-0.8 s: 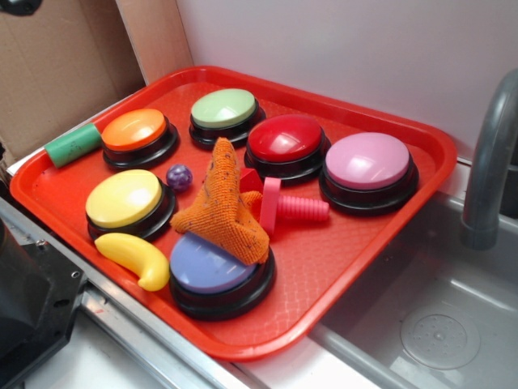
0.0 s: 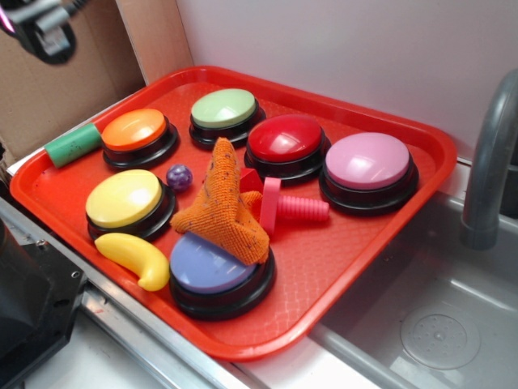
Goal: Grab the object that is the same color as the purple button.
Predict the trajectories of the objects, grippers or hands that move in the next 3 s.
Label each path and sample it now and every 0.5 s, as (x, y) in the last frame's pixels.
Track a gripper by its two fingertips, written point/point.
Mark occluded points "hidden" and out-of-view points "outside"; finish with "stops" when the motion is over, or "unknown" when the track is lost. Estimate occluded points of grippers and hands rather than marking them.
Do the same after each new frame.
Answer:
robot's right gripper: (39, 42)/(71, 61) (123, 89)/(152, 118) (164, 126)/(194, 158) (169, 149)/(197, 182) (173, 164)/(201, 196) (174, 174)/(193, 194) (157, 152)/(179, 168)

